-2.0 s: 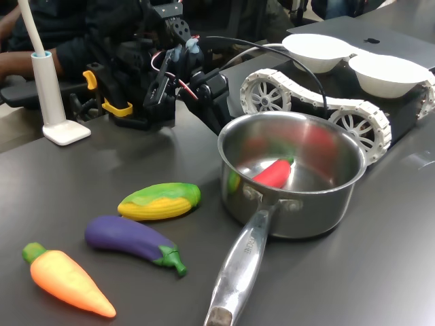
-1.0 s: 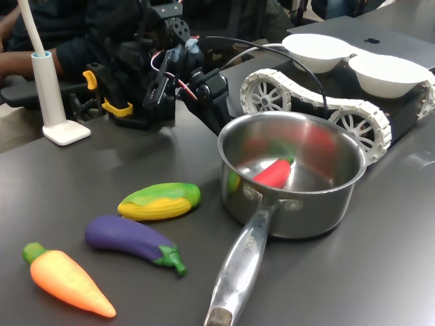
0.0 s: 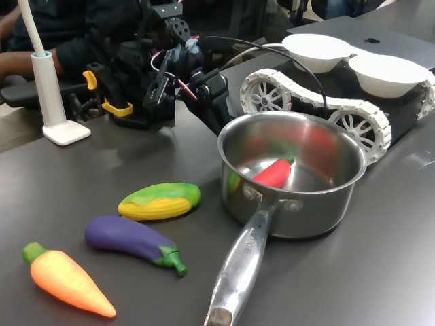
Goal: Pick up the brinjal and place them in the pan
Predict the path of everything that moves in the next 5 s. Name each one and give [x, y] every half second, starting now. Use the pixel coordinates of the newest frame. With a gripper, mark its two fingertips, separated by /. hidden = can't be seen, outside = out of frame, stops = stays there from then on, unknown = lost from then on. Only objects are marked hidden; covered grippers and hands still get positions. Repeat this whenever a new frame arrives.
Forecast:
black robot gripper: [224, 139]/[229, 134] [222, 139]/[227, 136] [218, 137]/[223, 134] [215, 125]/[219, 123] [209, 107]/[213, 105] [199, 90]/[202, 87] [184, 76]/[187, 73] [157, 85]/[161, 83] [138, 112]/[145, 109] [128, 139]/[155, 125] [107, 163]/[154, 145]

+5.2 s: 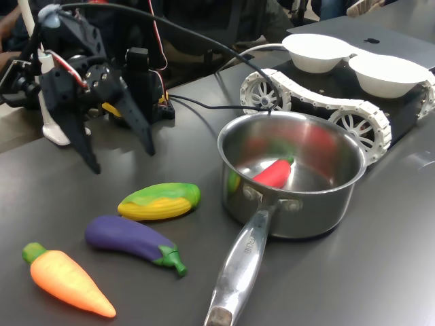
yellow and green toy corn: [160, 202] [160, 202] [160, 202] [160, 202] [160, 202] [160, 202] [160, 202] [160, 202] [162, 201] [170, 199] [179, 196]
black robot gripper: [98, 173]/[152, 154] [89, 195]/[149, 176] [84, 203]/[152, 183] [84, 215]/[155, 191] [94, 233]/[163, 206] [104, 248]/[168, 219] [110, 251]/[162, 229] [116, 254]/[155, 238] [121, 255]/[150, 245] [123, 245]/[149, 243] [124, 236]/[148, 240]

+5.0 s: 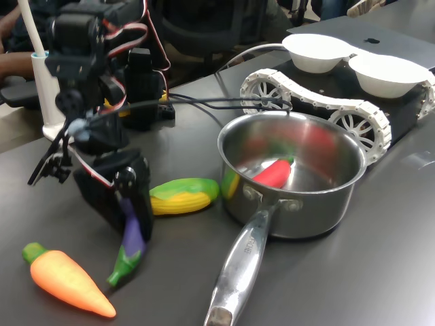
purple toy eggplant: [130, 234] [144, 174] [157, 113] [186, 67] [238, 45] [279, 41] [296, 55] [296, 64] [297, 74] [297, 83] [297, 134]
black robot gripper: [124, 236]/[148, 240] [137, 176]/[159, 178] [149, 117]/[171, 117] [179, 70]/[199, 70] [231, 46]/[252, 46] [273, 43]/[294, 40] [286, 59]/[309, 54] [288, 69]/[311, 63] [289, 80]/[314, 72] [290, 90]/[316, 81] [291, 92]/[324, 60]

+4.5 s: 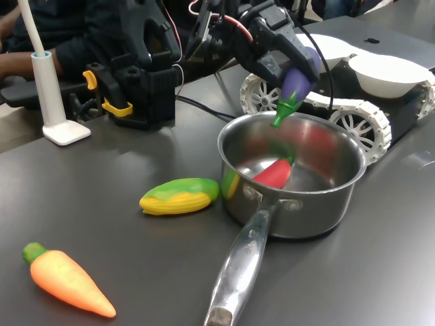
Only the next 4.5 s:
purple toy eggplant: [297, 83] [297, 134] [298, 186] stops
black robot gripper: [290, 90]/[316, 81] [291, 92]/[324, 60] [292, 93]/[332, 38] [293, 88]/[324, 46] [296, 73]/[305, 61] [279, 64]/[286, 56] [262, 55]/[266, 51] [246, 90]/[250, 87] [234, 123]/[239, 120] [228, 137]/[232, 133]

